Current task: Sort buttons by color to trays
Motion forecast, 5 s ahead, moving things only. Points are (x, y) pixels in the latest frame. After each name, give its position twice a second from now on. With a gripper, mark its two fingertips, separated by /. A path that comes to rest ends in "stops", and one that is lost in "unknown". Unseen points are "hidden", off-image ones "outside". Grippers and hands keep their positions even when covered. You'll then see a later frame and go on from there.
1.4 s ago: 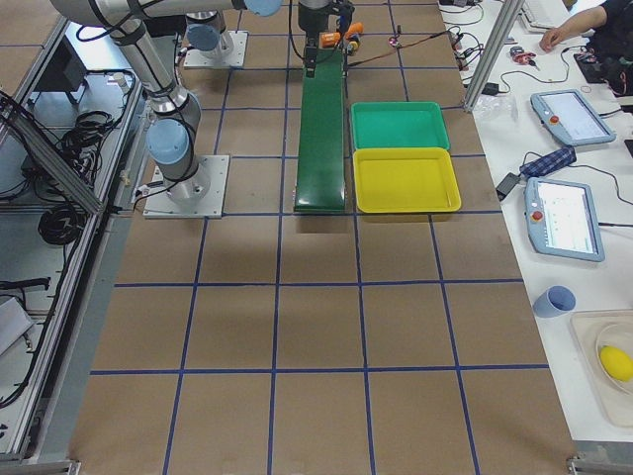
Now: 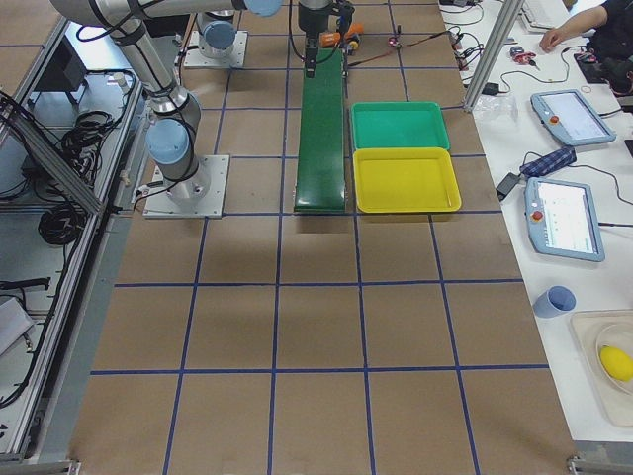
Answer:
plain orange cylinder: (353, 30) (353, 30) (353, 30) (353, 30) (353, 30) hidden hidden hidden (322, 51) (323, 56) (323, 62)
robot's left gripper: outside/(359, 0) (352, 11)/(361, 20) (354, 25)/(363, 33) (353, 33)/(361, 40) (354, 28)/(360, 33) (347, 19)/(355, 23) (335, 33)/(346, 37) (324, 46)/(335, 49) (316, 54)/(327, 58) (318, 53)/(335, 59) (318, 36)/(336, 44)

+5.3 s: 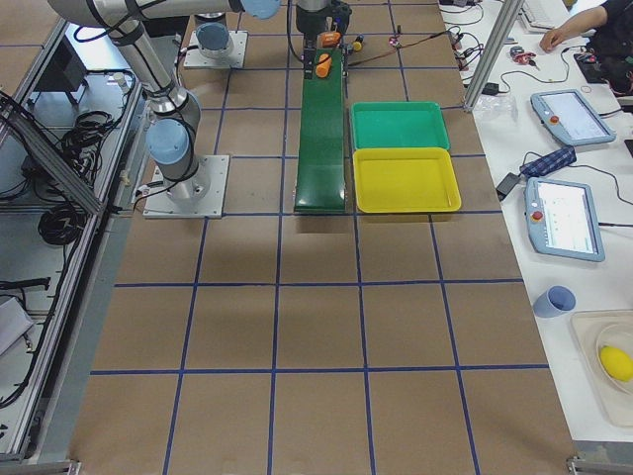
plain orange cylinder: (323, 65) (323, 69) (323, 73) (323, 77) (323, 80) (323, 84) (323, 88) (322, 92) (322, 96) (322, 100) (322, 104)
orange cylinder with white print: (330, 40) (330, 40) (330, 40) (330, 40) (330, 40) hidden hidden hidden (322, 54) (322, 57) (322, 62)
robot's left gripper: (319, 25)/(333, 34) (326, 25)/(332, 35) (329, 29)/(332, 40) (329, 34)/(332, 45) (324, 39)/(327, 47) (328, 33)/(332, 39) (322, 24)/(330, 29) (316, 42)/(327, 46) (315, 55)/(326, 58) (318, 59)/(330, 61) (328, 38)/(348, 43)

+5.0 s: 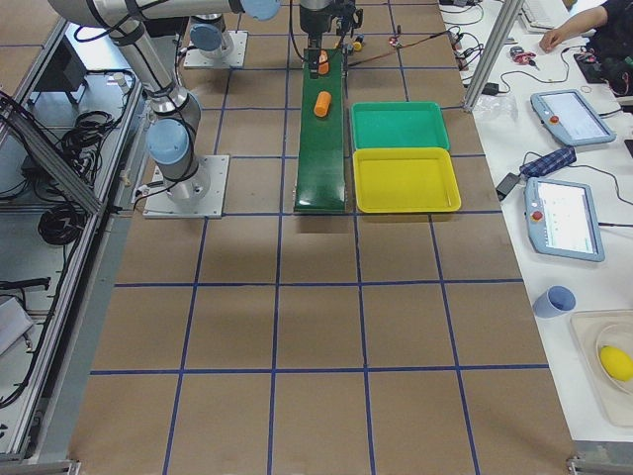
plain orange cylinder: (322, 104) (322, 108) (322, 112) (321, 116) (321, 121) (321, 124) (321, 129) (321, 133) (321, 137) (321, 141) (321, 145)
orange cylinder with white print: (322, 62) (322, 66) (322, 70) (322, 74) (322, 77) (321, 80) (321, 84) (321, 87) (321, 91) (321, 94) (321, 98)
yellow push button: (357, 43) (357, 43) (357, 43) (357, 42) (358, 35) (362, 23) hidden hidden hidden hidden (324, 62)
robot's left gripper: (330, 36)/(351, 41) (354, 22)/(373, 28) (356, 31)/(373, 37) (353, 39)/(368, 46) (356, 42)/(362, 45) (363, 27)/(367, 30) (349, 38)/(351, 43) (340, 51)/(339, 56) (334, 57)/(333, 61) (329, 62)/(328, 66) (332, 57)/(331, 67)

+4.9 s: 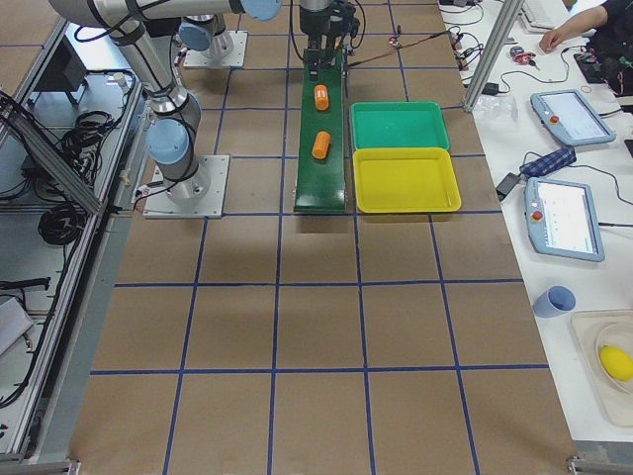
plain orange cylinder: (321, 144) (321, 149) (321, 153) (320, 158) (320, 162) (320, 167) (320, 172) (320, 178) (320, 183) (320, 188) (320, 193)
orange cylinder with white print: (321, 97) (321, 101) (321, 105) (320, 108) (320, 112) (320, 116) (320, 121) (320, 125) (320, 129) (320, 133) (320, 137)
yellow push button: (324, 61) (325, 65) (325, 68) (325, 72) (325, 75) (325, 79) (325, 82) (325, 85) (325, 89) (325, 92) (325, 96)
yellow push button: (347, 48) (347, 48) (347, 48) (347, 48) (347, 48) (346, 45) (341, 40) (330, 45) (327, 53) (325, 60) (324, 64)
robot's left gripper: (329, 60)/(328, 69) (341, 33)/(342, 44) (353, 19)/(353, 27) (354, 34)/(352, 43) (350, 48)/(346, 57) (350, 51)/(348, 55) (349, 41)/(348, 46) (334, 48)/(334, 53) (329, 59)/(328, 65) (335, 40)/(335, 51) (345, 12)/(341, 22)
robot's right gripper: (316, 62)/(314, 80) (316, 62)/(314, 80) (316, 62)/(314, 80) (315, 63)/(313, 82) (314, 64)/(313, 83) (314, 64)/(312, 83) (314, 65)/(312, 83) (315, 64)/(313, 83) (315, 65)/(313, 83) (318, 68)/(315, 87) (327, 79)/(325, 98)

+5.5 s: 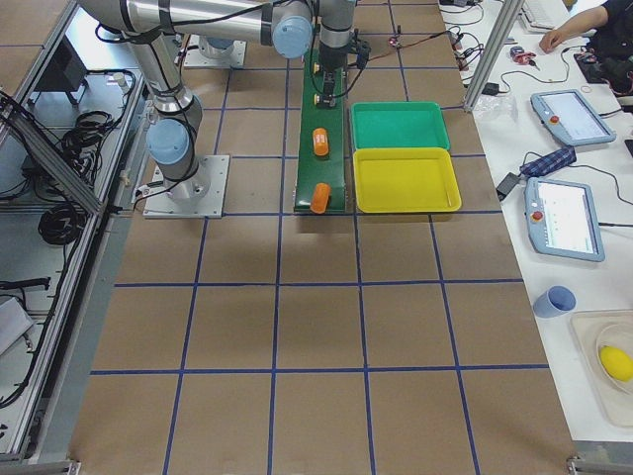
plain orange cylinder: (319, 198) (313, 214) (307, 231) (302, 245) stops
orange cylinder with white print: (320, 142) (320, 146) (320, 150) (319, 155) (319, 159) (319, 164) (319, 169) (319, 174) (319, 178) (319, 183) (319, 188)
yellow push button: (324, 100) (324, 104) (324, 109) (324, 113) (324, 117) (324, 120) (329, 125) (341, 132) (353, 139) (365, 157) (379, 182)
robot's left gripper: (354, 12)/(342, 19) (350, 24)/(336, 30) (346, 28)/(332, 35) (345, 31)/(336, 35) (352, 23)/(348, 26) (346, 29)/(344, 33) (332, 47)/(334, 51) (327, 57)/(329, 62) (334, 38)/(334, 51) (337, 16)/(338, 28) (329, 18)/(333, 30)
robot's right gripper: (328, 88)/(325, 107) (323, 96)/(319, 115) (321, 99)/(316, 118) (328, 99)/(322, 117) (332, 101)/(326, 118) (332, 108)/(326, 125) (332, 117)/(328, 129) (335, 121)/(333, 127) (354, 125)/(353, 132) (381, 164)/(381, 171) (386, 177)/(387, 187)

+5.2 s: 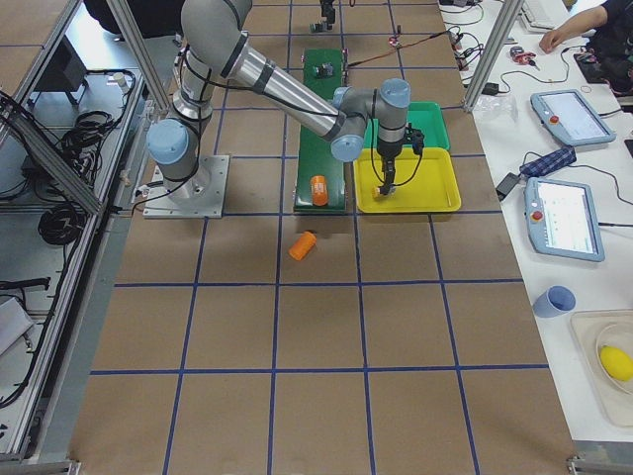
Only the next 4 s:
orange cylinder with white print: (319, 190) (319, 195) (322, 204) (333, 223) (344, 241) (346, 248) stops
yellow push button: hidden hidden (323, 114) (323, 118) (323, 121) (327, 123) (335, 123) (348, 133) (372, 158)
green push button: (323, 70) hidden hidden hidden hidden hidden hidden (322, 95) hidden
green push button: (318, 27) hidden hidden hidden hidden hidden hidden hidden (324, 63)
robot's left gripper: (325, 22)/(330, 33) (321, 26)/(327, 37) (324, 31)/(326, 35) (335, 32)/(337, 35) (338, 32)/(339, 35) (334, 44)/(334, 48) (330, 52)/(330, 57) (328, 48)/(330, 59) (330, 24)/(332, 35)
robot's right gripper: (386, 174)/(387, 187) (378, 148)/(380, 167) (352, 111)/(352, 127) (338, 106)/(335, 122) (334, 112)/(331, 128) (332, 120)/(329, 133) (336, 123)/(334, 130) (362, 130)/(360, 138) (385, 159)/(384, 167)

